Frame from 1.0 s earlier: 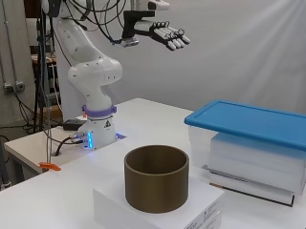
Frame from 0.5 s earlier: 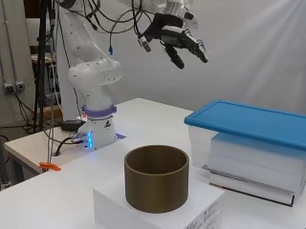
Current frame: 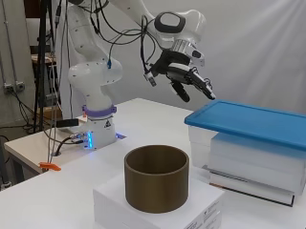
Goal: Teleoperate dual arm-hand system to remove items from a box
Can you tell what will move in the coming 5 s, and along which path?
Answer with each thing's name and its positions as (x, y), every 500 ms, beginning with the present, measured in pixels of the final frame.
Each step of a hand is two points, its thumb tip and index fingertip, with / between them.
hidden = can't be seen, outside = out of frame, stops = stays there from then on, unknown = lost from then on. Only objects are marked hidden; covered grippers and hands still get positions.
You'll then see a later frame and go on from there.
blue plastic lid: (256, 124) (258, 123) (260, 122) (269, 122) (284, 122) (298, 122) hidden hidden hidden hidden hidden
five-fingered robot hand: (187, 100)/(213, 96) (192, 101)/(217, 96) (196, 103)/(221, 97) (206, 92)/(227, 86) (220, 72)/(235, 67) (233, 53)/(242, 48) (236, 45)/(246, 43) (233, 44)/(248, 45) (230, 44)/(250, 48) (273, 104)/(295, 108) (266, 125)/(284, 131)

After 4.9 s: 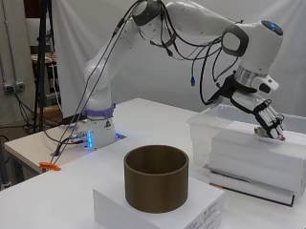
red and white snack packet: (270, 133) (268, 133) (268, 133) (267, 132) (262, 131) (239, 117) (204, 95) (169, 73) (154, 88) (153, 128) (152, 168)
five-fingered robot hand: (267, 125)/(284, 129) (261, 126)/(283, 139) (261, 126)/(294, 133) (260, 127)/(294, 130) (257, 130)/(279, 132) (238, 118)/(250, 119) (209, 97)/(211, 95) (179, 76)/(172, 72) (171, 68)/(165, 66) (177, 70)/(180, 72) (183, 71)/(194, 78)

